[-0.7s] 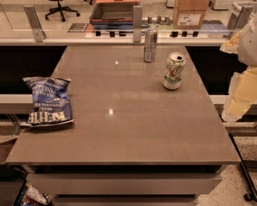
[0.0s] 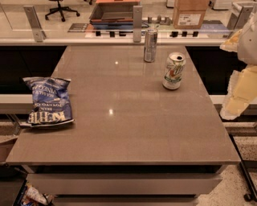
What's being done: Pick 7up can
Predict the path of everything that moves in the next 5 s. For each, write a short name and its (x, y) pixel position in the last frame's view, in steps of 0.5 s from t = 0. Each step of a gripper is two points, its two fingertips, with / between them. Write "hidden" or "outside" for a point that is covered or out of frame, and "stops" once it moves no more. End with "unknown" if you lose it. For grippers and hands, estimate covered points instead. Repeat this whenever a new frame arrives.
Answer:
robot gripper: (221, 47)/(224, 116) (219, 49)/(216, 112) (217, 52)/(208, 107) (214, 55)/(202, 104) (212, 57)/(199, 104) (210, 57)/(196, 101) (205, 57)/(190, 97) (200, 56)/(183, 92) (194, 56)/(176, 87) (189, 55)/(172, 83) (184, 57)/(169, 77)

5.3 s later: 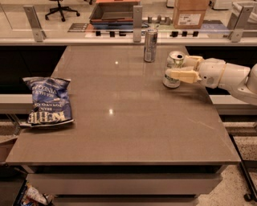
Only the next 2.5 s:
7up can: (174, 70) (173, 69) (172, 68) (172, 65) (175, 56) (180, 48)
robot gripper: (181, 59)/(166, 72) (180, 59)/(166, 72) (179, 59)/(165, 71) (179, 56)/(165, 68) (182, 47)/(167, 59) (186, 39)/(172, 51)

